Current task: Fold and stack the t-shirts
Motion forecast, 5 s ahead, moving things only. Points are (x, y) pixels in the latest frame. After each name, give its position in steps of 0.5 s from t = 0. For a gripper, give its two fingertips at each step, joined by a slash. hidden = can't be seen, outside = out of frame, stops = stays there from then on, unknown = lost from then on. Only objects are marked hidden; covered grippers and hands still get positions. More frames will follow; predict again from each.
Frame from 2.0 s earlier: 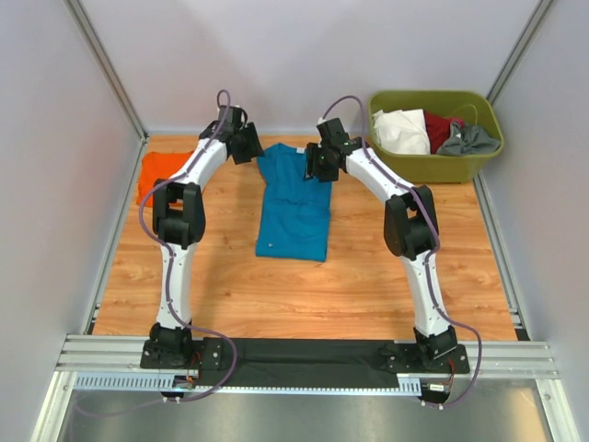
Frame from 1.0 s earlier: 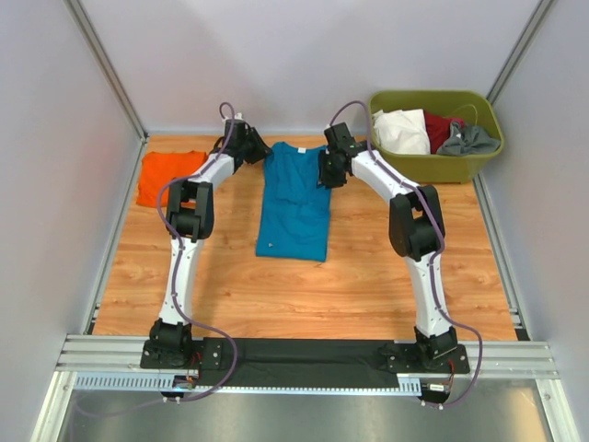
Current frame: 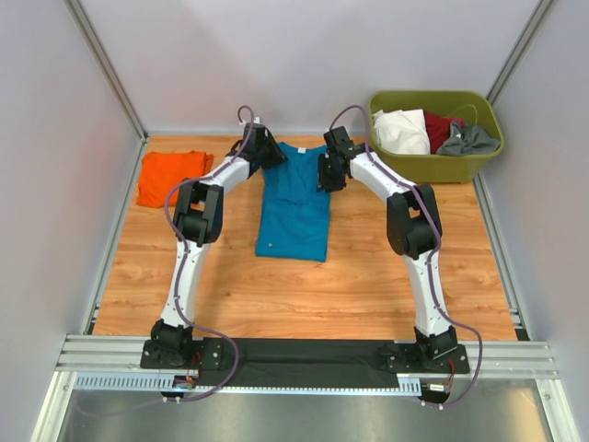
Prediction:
teal t-shirt: (295, 201) (295, 201) (295, 201) (295, 201) (295, 201) (295, 202) (287, 225) (280, 222) (280, 220) stops
robot's left gripper: (283, 160)/(286, 158) (268, 152)/(281, 146) (245, 186)/(262, 178) (247, 247)/(259, 240) (251, 251)/(262, 246) (258, 250)/(258, 250) (245, 268)/(245, 268) (238, 227)/(238, 227) (242, 203)/(242, 203) (248, 194)/(248, 194) (235, 171)/(255, 163)
robot's right gripper: (319, 191)/(326, 191) (314, 184)/(327, 185) (319, 209)/(344, 216) (316, 254)/(333, 261) (316, 255)/(324, 259) (321, 255)/(321, 255) (320, 280)/(320, 280) (320, 236)/(320, 236) (320, 207)/(320, 207) (321, 200)/(321, 200) (318, 178)/(332, 186)

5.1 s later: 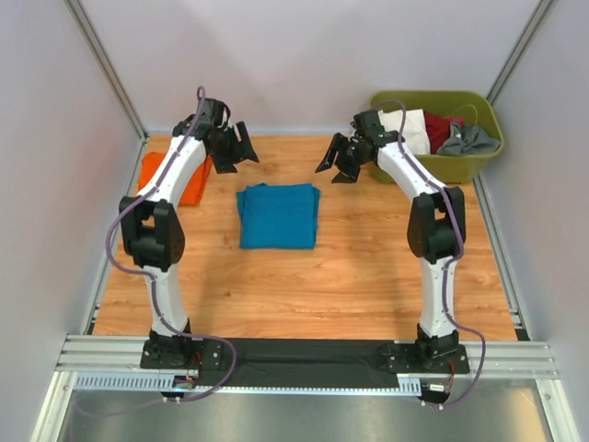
robot's left gripper: (239, 170)/(259, 161) (272, 179)/(272, 179) (269, 190)/(269, 190) (255, 180)/(268, 175) (234, 207)/(253, 202) (238, 208)/(257, 203) (249, 205)/(262, 201) (256, 203)/(256, 203) (239, 208)/(256, 206) (228, 209)/(254, 206) (245, 202)/(266, 199)
robot's right gripper: (317, 172)/(331, 182) (300, 182)/(300, 182) (312, 193)/(312, 193) (312, 189)/(316, 190) (321, 160)/(349, 165) (335, 186)/(365, 191) stops

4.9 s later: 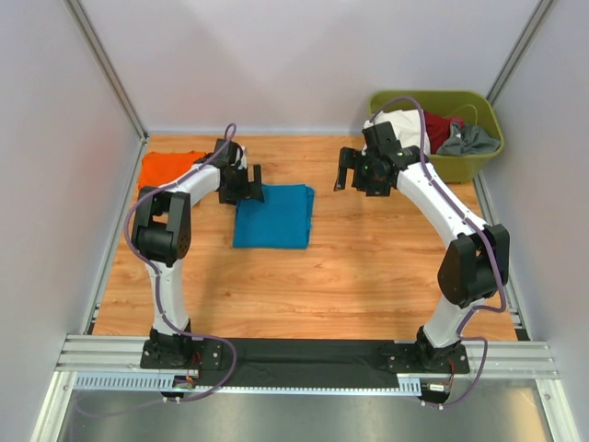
teal t-shirt: (272, 215) (280, 215) (263, 204) (226, 185) (199, 181) (185, 175) (180, 173) (174, 177) (168, 174) stops
robot's left gripper: (240, 204)/(264, 201) (261, 200)/(261, 200) (251, 192)/(251, 192) (213, 159)/(213, 159) (183, 150)/(183, 150) (168, 148)/(168, 148) (163, 148)/(163, 148) (149, 168)/(149, 168) (145, 165)/(145, 165) (126, 150)/(154, 148) (150, 185)/(178, 175)
robot's right gripper: (337, 189)/(367, 194) (337, 190)/(367, 195) (345, 188)/(375, 195) (353, 188)/(382, 197) (348, 181)/(377, 189) (347, 177)/(375, 186) (346, 179)/(374, 187) (344, 176)/(371, 184) (338, 168)/(365, 177) (334, 154)/(361, 163) (351, 143)/(380, 148)

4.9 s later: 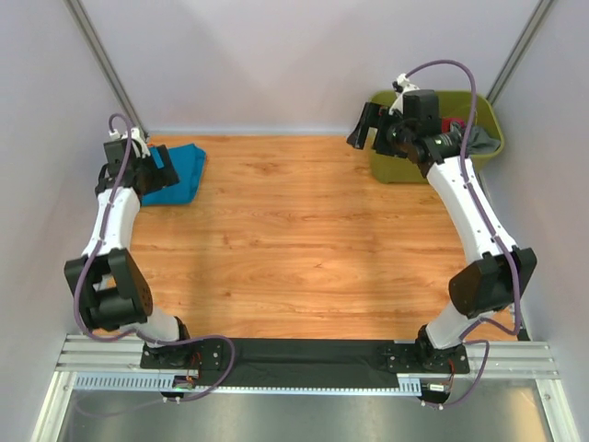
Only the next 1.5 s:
robot's left gripper: (150, 185)/(177, 176) (135, 180)/(171, 176) (176, 218)/(208, 220) (173, 217)/(205, 217)
robot's right gripper: (350, 140)/(379, 146) (375, 171)/(407, 176) (399, 218)/(430, 228) (395, 215)/(426, 226)

